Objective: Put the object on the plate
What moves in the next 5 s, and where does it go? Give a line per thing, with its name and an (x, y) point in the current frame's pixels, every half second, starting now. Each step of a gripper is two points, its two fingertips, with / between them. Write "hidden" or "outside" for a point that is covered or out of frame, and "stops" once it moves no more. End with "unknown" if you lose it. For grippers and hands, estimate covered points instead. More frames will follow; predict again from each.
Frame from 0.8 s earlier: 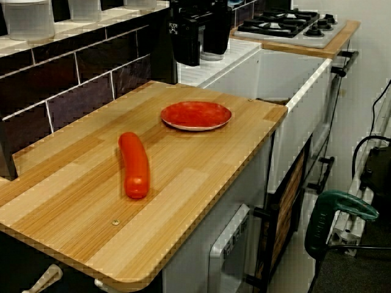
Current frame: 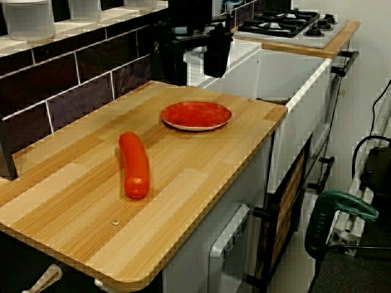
red sausage: (135, 165) (135, 165) (135, 165) (135, 165) (136, 165) (139, 166) (151, 138) (165, 103) (180, 84) (195, 88) (197, 94)
black robot gripper: (177, 84)/(214, 76) (148, 112)/(190, 104) (130, 131)/(173, 123) (113, 149)/(157, 141) (114, 164)/(153, 157) (124, 170)/(155, 163) (137, 141)/(166, 136) (152, 106)/(179, 102) (167, 86)/(194, 83) (184, 90)/(208, 88) (186, 95)/(210, 94)

